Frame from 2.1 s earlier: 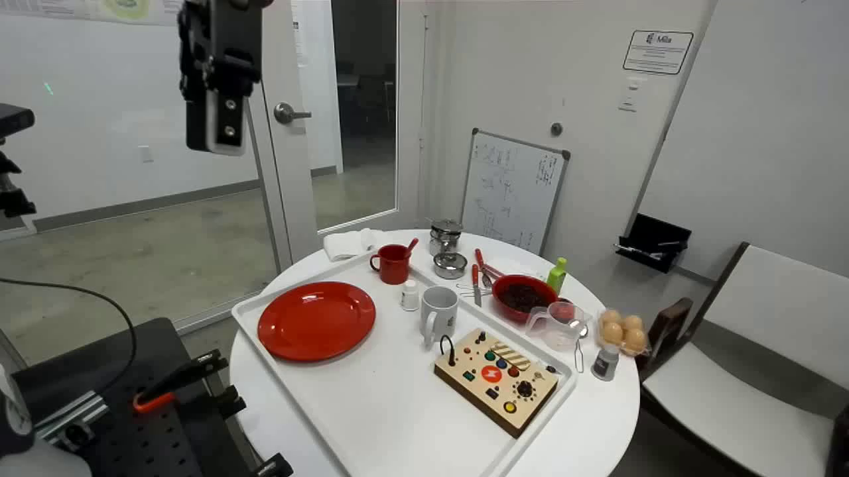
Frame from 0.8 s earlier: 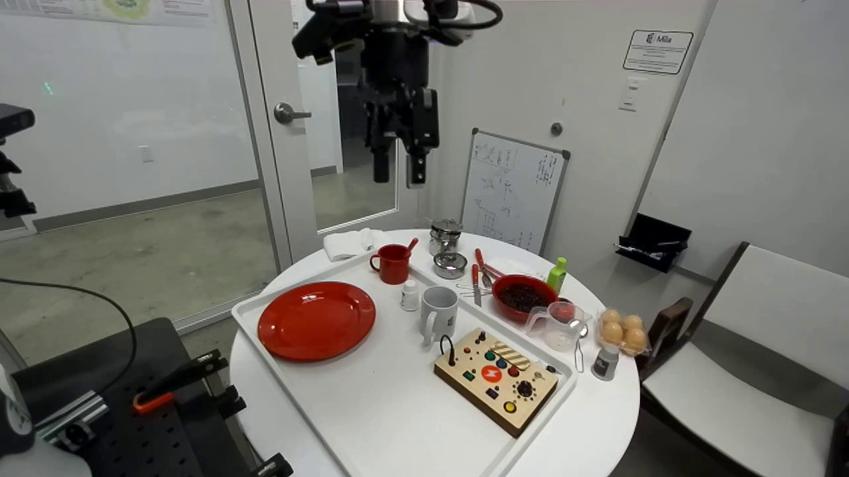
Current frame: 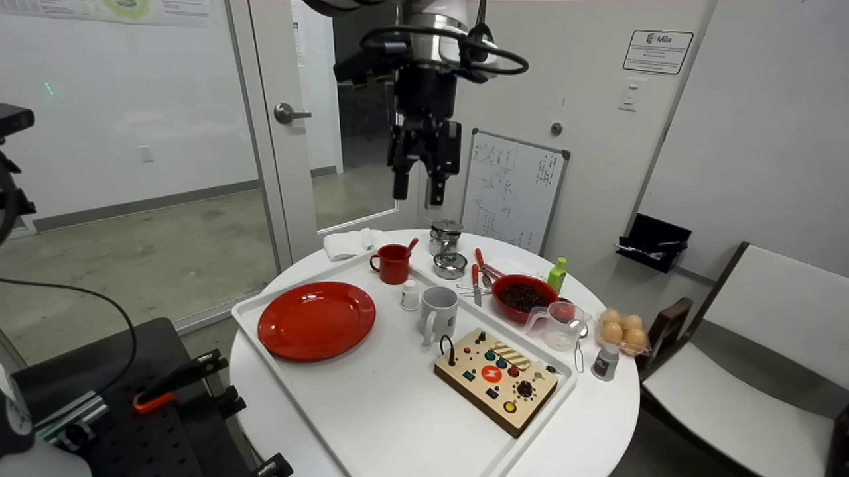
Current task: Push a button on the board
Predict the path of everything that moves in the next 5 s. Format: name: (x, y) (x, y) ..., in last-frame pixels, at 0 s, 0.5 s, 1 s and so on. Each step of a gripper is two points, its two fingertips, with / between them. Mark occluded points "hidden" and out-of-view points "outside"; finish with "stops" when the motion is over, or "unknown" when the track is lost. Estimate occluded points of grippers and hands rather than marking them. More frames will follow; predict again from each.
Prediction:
gripper: (436, 210)/(404, 202) (450, 253)/(424, 235) (460, 285)/(444, 266) (463, 290)/(459, 285) (462, 289)/(459, 286) (476, 306)/(474, 303) (479, 320)/(477, 316) (483, 326)/(482, 323) (485, 329)/(481, 316) (481, 325)/(481, 323) (471, 333)/(471, 330)

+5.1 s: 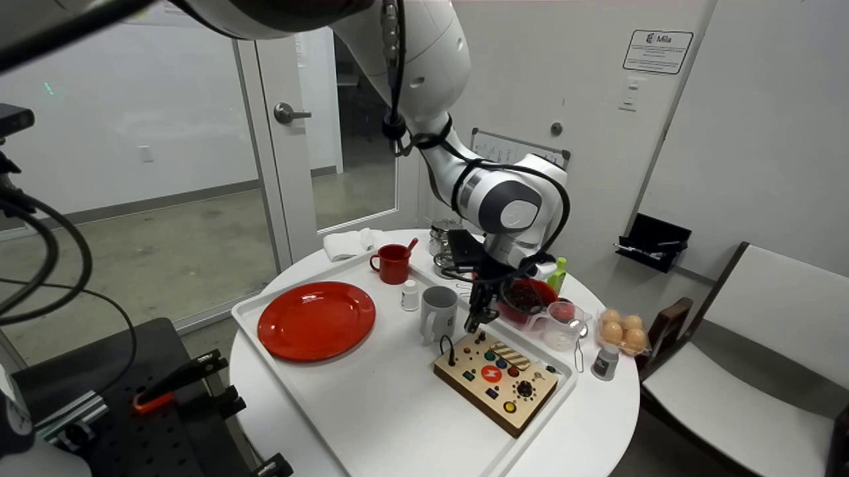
gripper: (470, 334)/(469, 331) (467, 335)/(467, 332) (464, 343)/(463, 340) (466, 348)/(465, 346) (469, 351)/(468, 348) (469, 352)/(468, 349) (469, 353)/(468, 350) (469, 353)/(468, 350) (469, 353)/(468, 350) (466, 353)/(466, 350) (457, 353)/(456, 350)

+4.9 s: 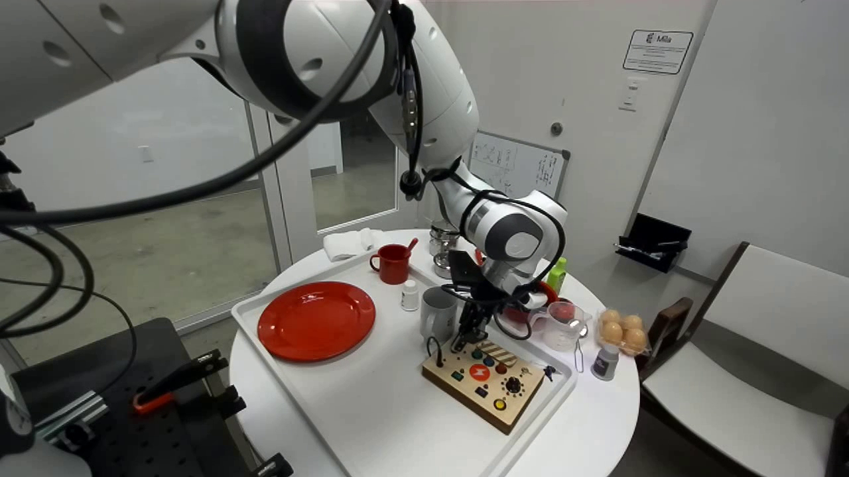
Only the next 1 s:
gripper: (456, 353)/(455, 350) (492, 331)/(491, 328) (501, 286)/(497, 278)

